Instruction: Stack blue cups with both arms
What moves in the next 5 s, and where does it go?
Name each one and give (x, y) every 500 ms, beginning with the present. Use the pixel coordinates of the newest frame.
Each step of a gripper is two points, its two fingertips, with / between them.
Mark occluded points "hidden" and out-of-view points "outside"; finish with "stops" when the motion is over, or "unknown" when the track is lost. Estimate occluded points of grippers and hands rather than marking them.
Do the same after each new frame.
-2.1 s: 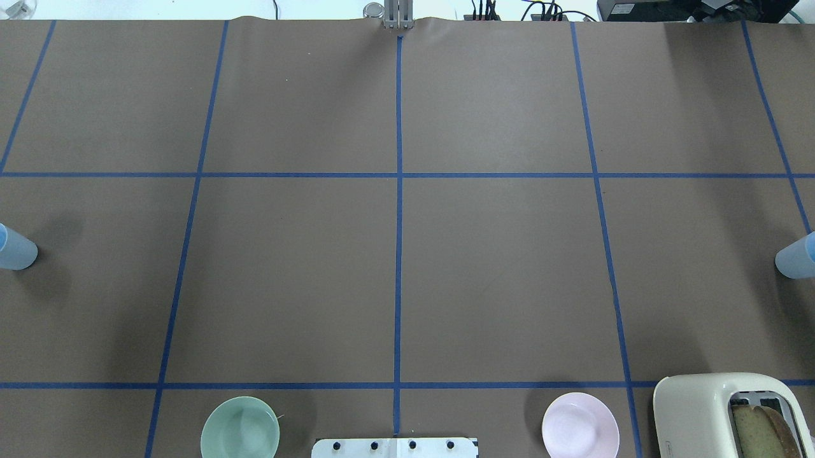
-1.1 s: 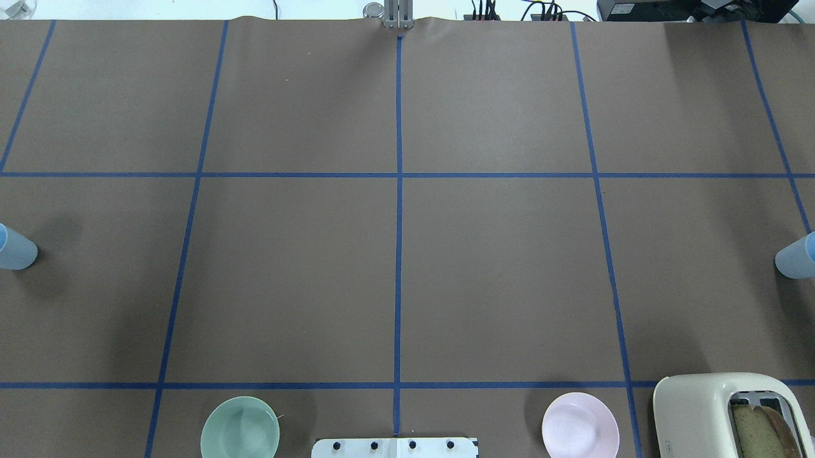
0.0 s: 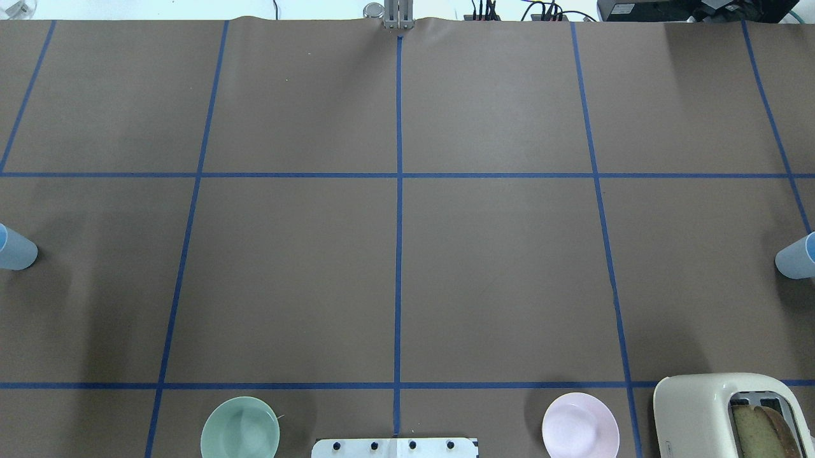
light blue cup: (9, 247) (9, 247) (9, 247) (9, 247) (9, 247) (9, 246) (18, 237) (27, 226) (45, 204) (71, 185) (111, 181)
robot's left gripper: outside outside outside outside outside outside outside (7, 221)/(8, 221) (28, 197)/(30, 198) (53, 179)/(54, 180) (94, 176)/(95, 176)

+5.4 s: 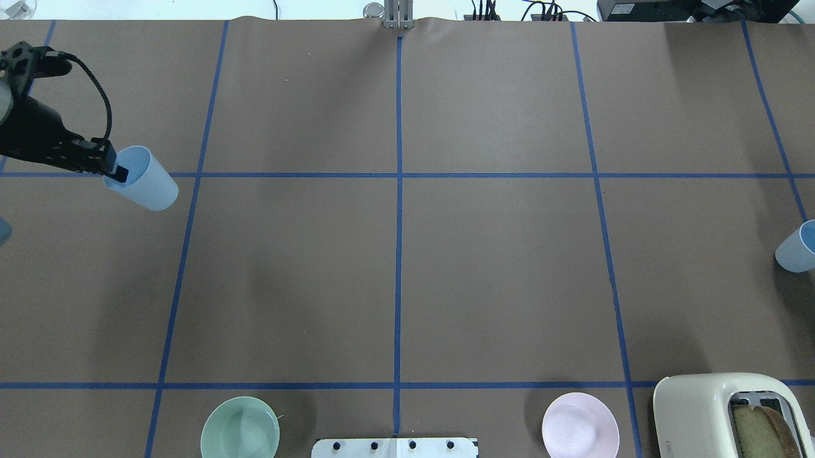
light blue cup: (140, 178) (238, 197) (335, 243) (364, 254) (377, 257) (389, 260) stops
light blue cup: (804, 247) (797, 210) (784, 156) (772, 130) (762, 112) (751, 93) (729, 90) (703, 91) (677, 91) (592, 109) (523, 150)
robot's left gripper: (123, 177)/(124, 177) (214, 195)/(215, 195) (321, 245)/(323, 245) (367, 271)/(368, 271) (379, 269)/(381, 269) (374, 264)/(376, 263) (372, 262)/(375, 262) (363, 262)/(388, 259) (322, 237)/(373, 232) (204, 154)/(253, 153) (67, 104)/(115, 107)
robot's right gripper: outside outside (813, 150)/(814, 150) (784, 100)/(786, 101) (776, 84)/(778, 84) (776, 83)/(778, 83) (776, 82)/(778, 82) (776, 80)/(778, 81) (724, 84)/(726, 84) (614, 109)/(616, 110) (543, 151)/(546, 152)

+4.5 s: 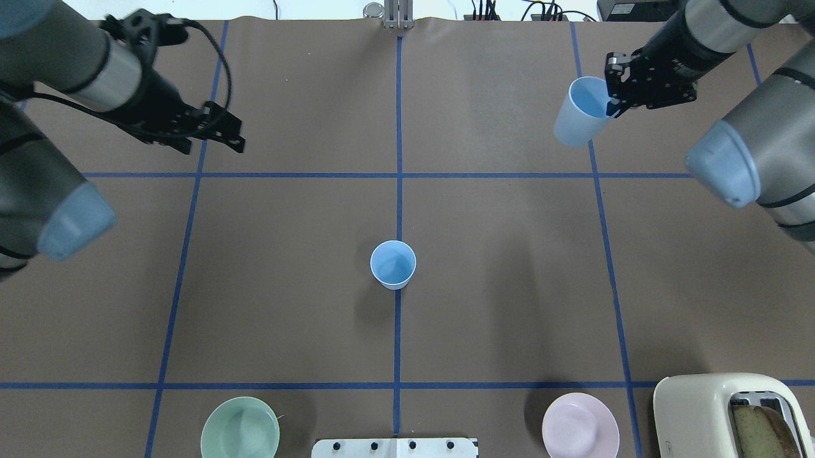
light blue cup: (585, 111) (519, 152) (467, 190) (427, 216) (401, 232) (397, 242) (394, 252) (391, 258) stops
robot's left gripper: (193, 149)/(242, 148) (60, 102)/(107, 105) outside/(26, 97) outside outside stops
robot's right gripper: (608, 111)/(610, 112) (539, 154)/(542, 155) (485, 197)/(488, 198) (447, 220)/(449, 221) (423, 233)/(426, 233) (417, 247)/(419, 248) (416, 257)/(419, 257) (416, 260)/(418, 260) (412, 261)/(414, 261) (410, 252)/(413, 252) (407, 229)/(433, 233)

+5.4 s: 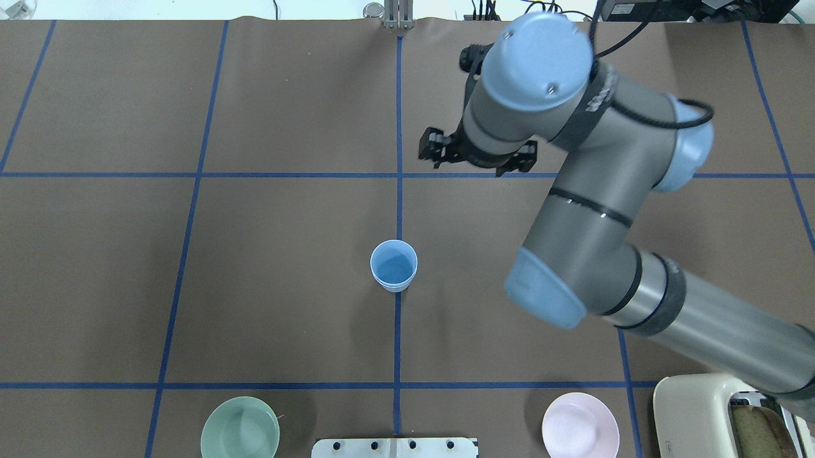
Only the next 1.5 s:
robot's right gripper: (438, 167)/(491, 173) (575, 107)/(633, 106) (760, 91)/outside outside

